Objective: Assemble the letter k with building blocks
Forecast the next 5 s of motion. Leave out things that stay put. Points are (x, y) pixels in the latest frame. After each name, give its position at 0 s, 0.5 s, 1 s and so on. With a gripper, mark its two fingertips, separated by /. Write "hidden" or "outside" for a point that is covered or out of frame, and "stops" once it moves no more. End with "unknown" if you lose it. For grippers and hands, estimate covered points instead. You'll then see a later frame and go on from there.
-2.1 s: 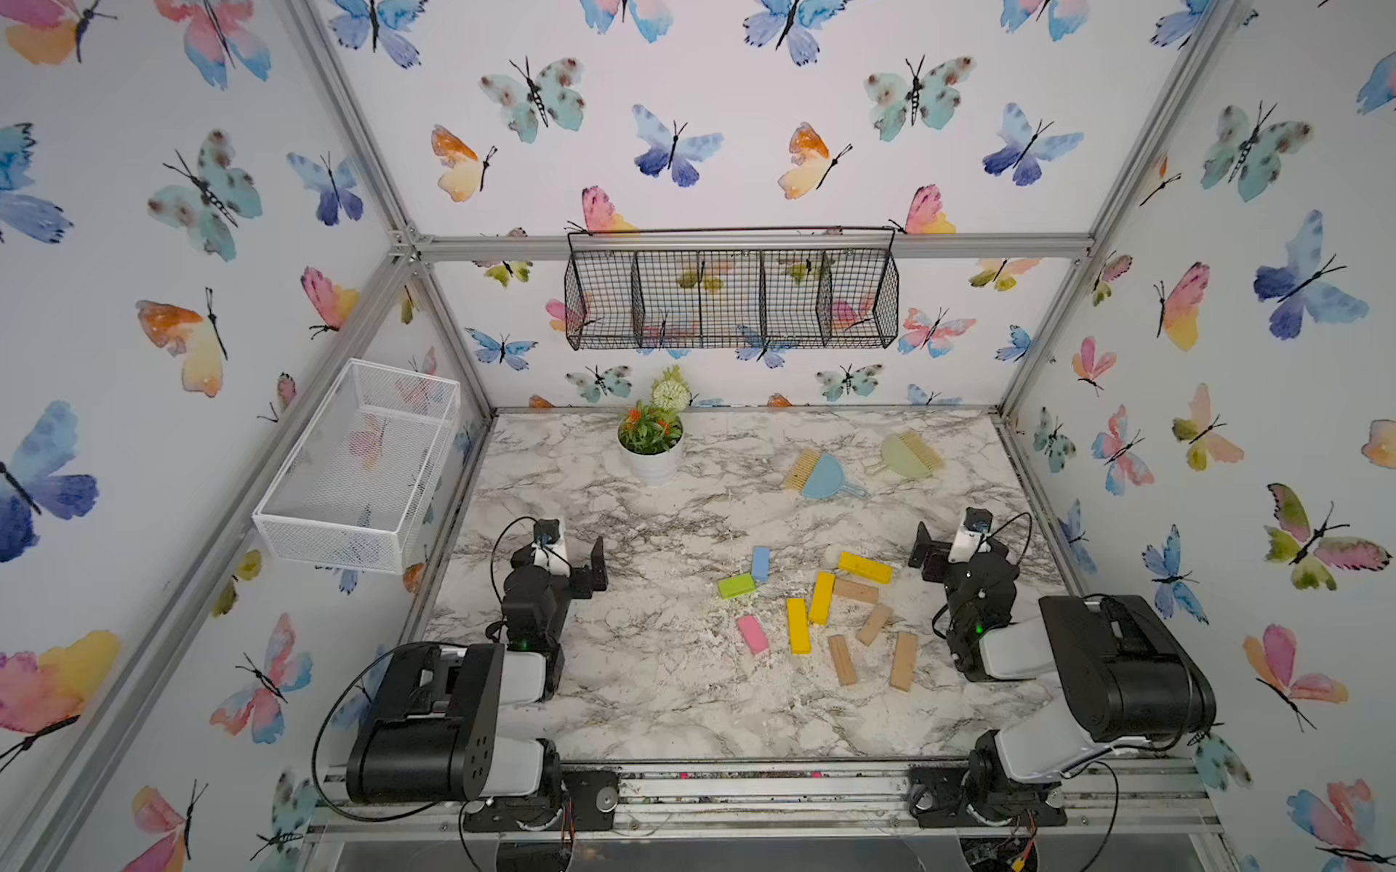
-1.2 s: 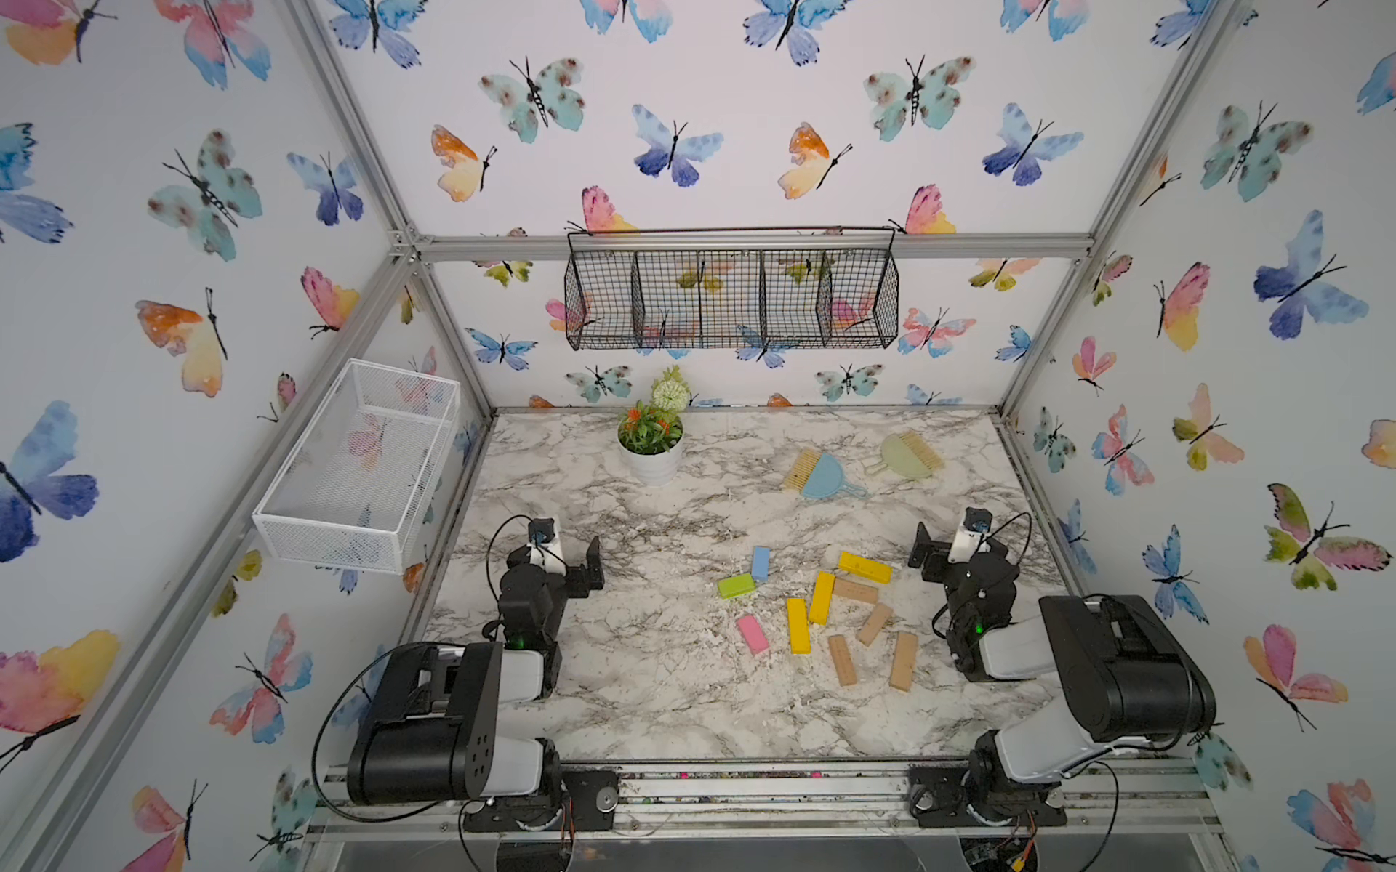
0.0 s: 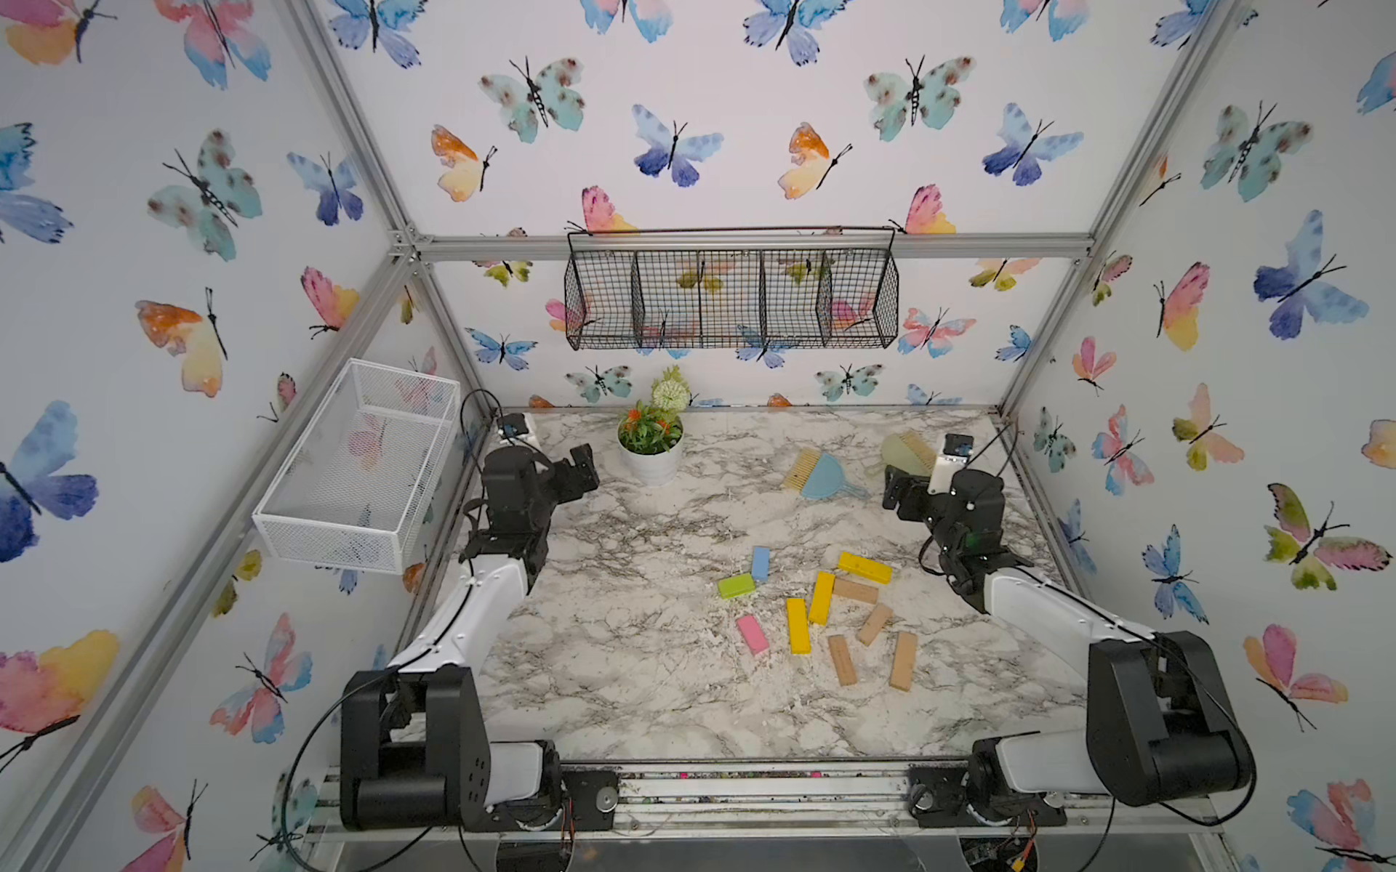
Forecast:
blue block: (759, 565) (759, 565) (759, 565) (759, 565) (759, 565) (759, 565) (759, 565) (759, 566) (755, 564) (748, 558) (711, 530)
robot's left gripper: (537, 463)/(590, 448) (589, 463)/(631, 449) (612, 451)/(631, 435) (592, 447)/(620, 431) (536, 470)/(593, 455) (501, 483)/(561, 466) (489, 492)/(550, 470) (501, 495)/(561, 473) (510, 492)/(559, 472) stops
robot's right gripper: (888, 466)/(936, 471) (764, 477)/(811, 474) (729, 489)/(771, 487) (721, 504)/(759, 505) (737, 541)/(766, 543) (743, 551)/(770, 551) (748, 557)/(770, 557) (741, 561)/(759, 560) (743, 559)/(758, 558) (733, 543)/(747, 545) (697, 520)/(712, 522)

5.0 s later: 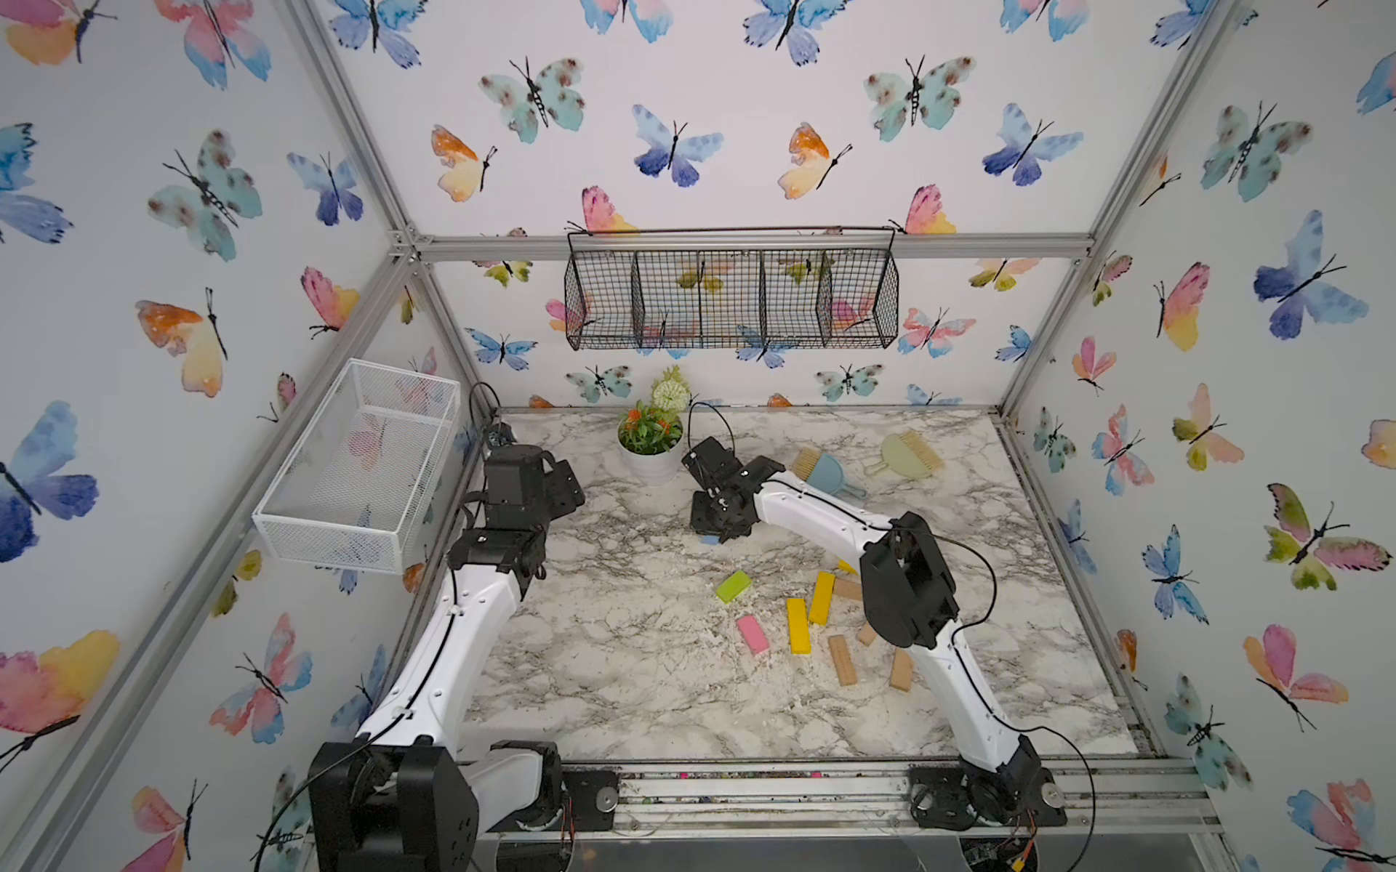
robot's left gripper: (517, 490)/(566, 471) (519, 490)/(567, 471) (520, 490)/(569, 471) (521, 490)/(570, 471) (521, 490)/(570, 471) (522, 490)/(570, 471) (548, 491)/(599, 476) (705, 534)/(746, 553) (732, 565)/(759, 584) (729, 576)/(753, 593) (727, 580)/(749, 596)
robot's right gripper: (697, 520)/(712, 522) (694, 537)/(708, 539) (696, 540)/(710, 542) (695, 539)/(709, 541) (692, 538)/(709, 540) (687, 534)/(710, 537) (691, 489)/(739, 490) (837, 504)/(877, 523) (842, 512)/(881, 531) stops

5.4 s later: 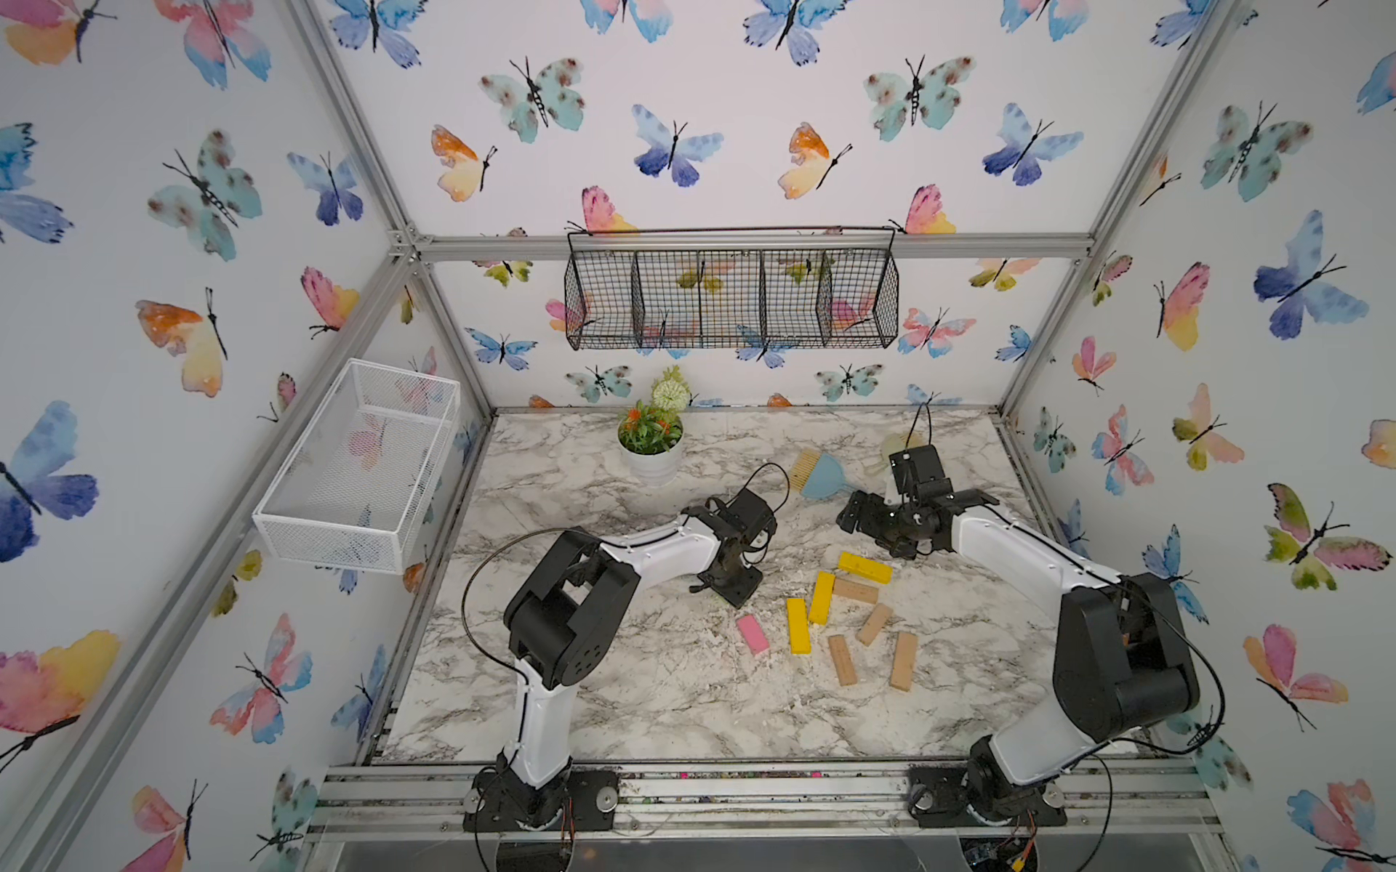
robot's left gripper: (727, 583)/(748, 599) (729, 585)/(741, 595) (710, 547)/(727, 549) (700, 582)/(716, 581) (698, 583)/(714, 582) (697, 582)/(713, 581) (696, 578)/(712, 578) (696, 578)/(712, 578) (694, 578)/(716, 577) (686, 549)/(728, 546) (592, 507)/(642, 489)
robot's right gripper: (840, 516)/(879, 535) (841, 518)/(879, 538) (839, 519)/(877, 539) (838, 519)/(876, 540) (838, 520)/(876, 540) (837, 520)/(875, 541) (837, 523)/(874, 543) (837, 524)/(874, 544) (835, 523)/(875, 545) (838, 513)/(879, 537) (734, 537)/(774, 538)

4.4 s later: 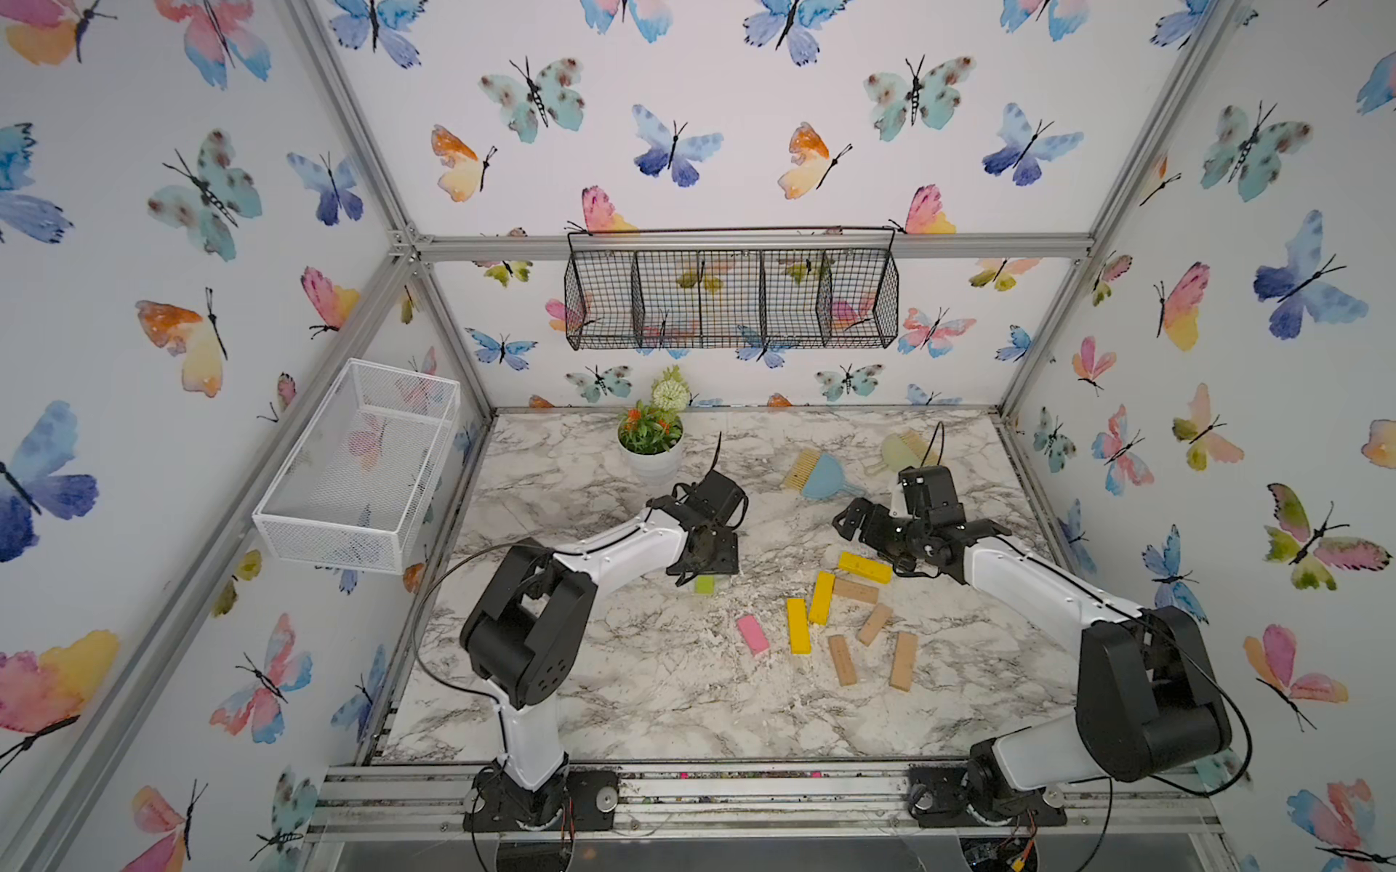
pink block: (753, 632) (753, 632) (753, 632) (751, 634) (750, 637) (725, 611) (716, 613) (712, 615) stops
robot's left gripper: (687, 562)/(727, 561) (601, 511)/(650, 492) (577, 503)/(631, 486) (576, 509)/(629, 491) (576, 508)/(629, 490) (560, 511)/(613, 489) (547, 517)/(601, 491) stops
robot's right gripper: (837, 518)/(876, 542) (764, 518)/(808, 526) (715, 628)/(752, 616) (732, 636)/(753, 629) (740, 633)/(754, 630) (716, 605)/(730, 605) (704, 608)/(719, 609) stops

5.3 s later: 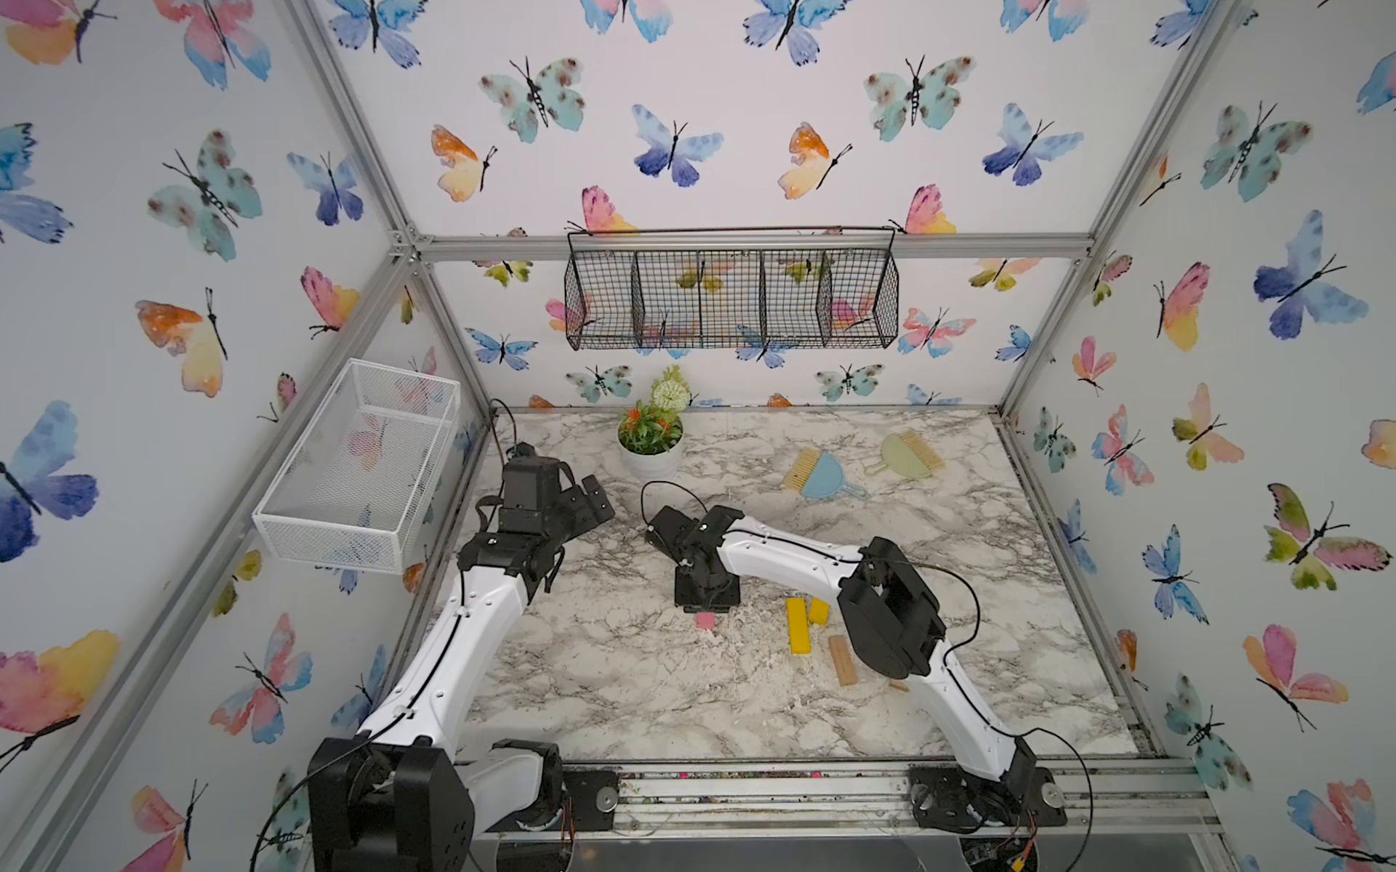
robot's left gripper: (548, 518)/(601, 492) (549, 518)/(601, 492) (549, 518)/(601, 492) (556, 523)/(607, 498) (567, 522)/(619, 500) (665, 533)/(718, 540) (700, 552)/(751, 565) (699, 546)/(755, 557) (760, 560)/(808, 580) (810, 574)/(843, 596) (813, 589)/(843, 609)
robot's right gripper: (693, 605)/(708, 606) (694, 605)/(708, 605) (677, 601)/(717, 602) (691, 571)/(746, 570) (758, 513)/(809, 519) (827, 567)/(875, 578) (844, 586)/(885, 599) (833, 582)/(872, 594) (877, 553)/(913, 576) (904, 555)/(940, 583) (903, 555)/(939, 582)

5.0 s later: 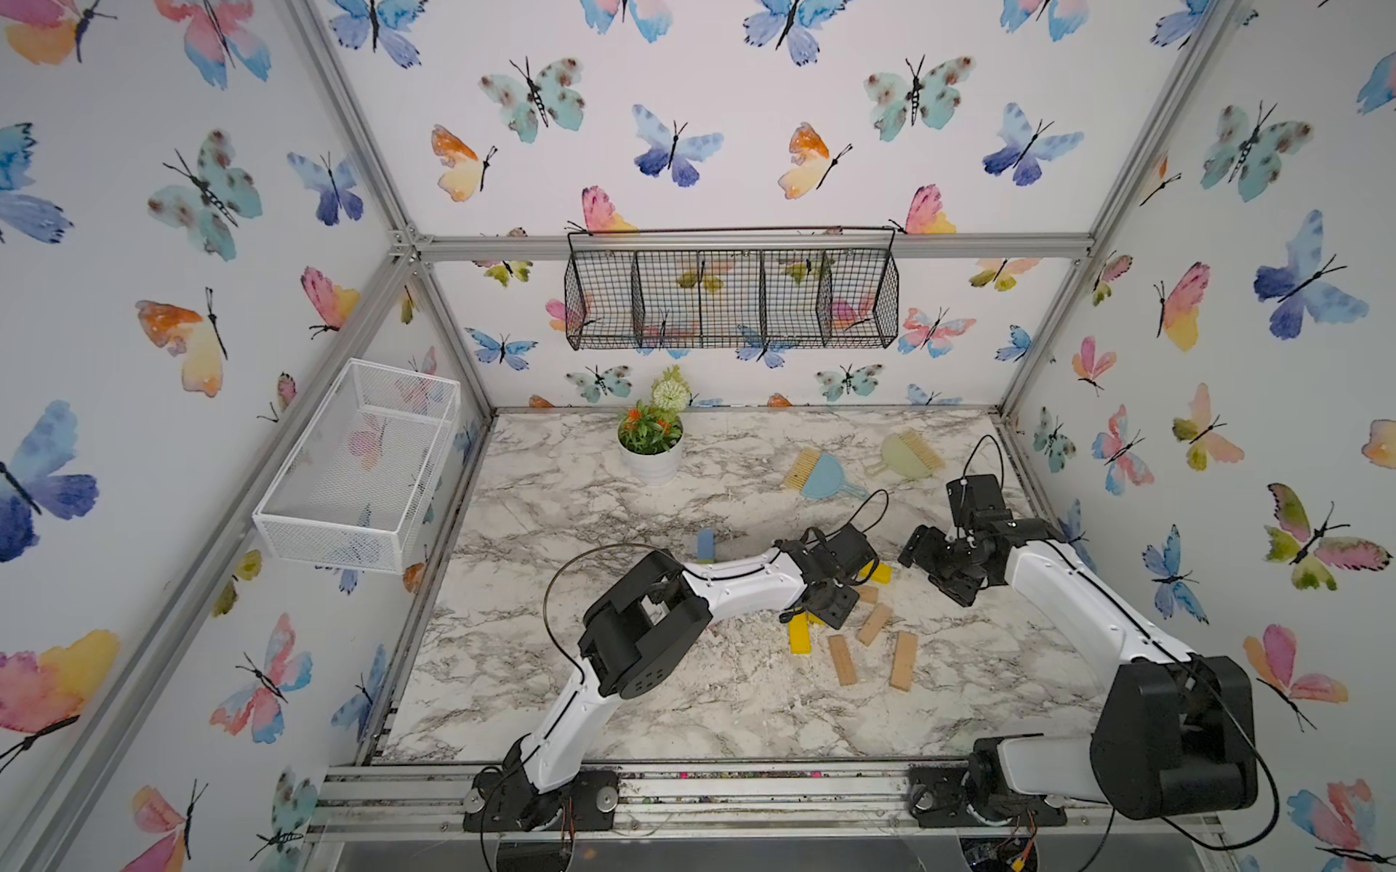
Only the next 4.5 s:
yellow block: (822, 599) (821, 601) (820, 602) hidden (772, 532) (751, 539) (740, 548) hidden hidden hidden
robot's left gripper: (813, 590)/(843, 609) (814, 594)/(834, 608) (810, 587)/(824, 598) (802, 529)/(817, 539) (752, 520)/(766, 530) (746, 536)/(759, 547) (737, 547)/(750, 557) stops

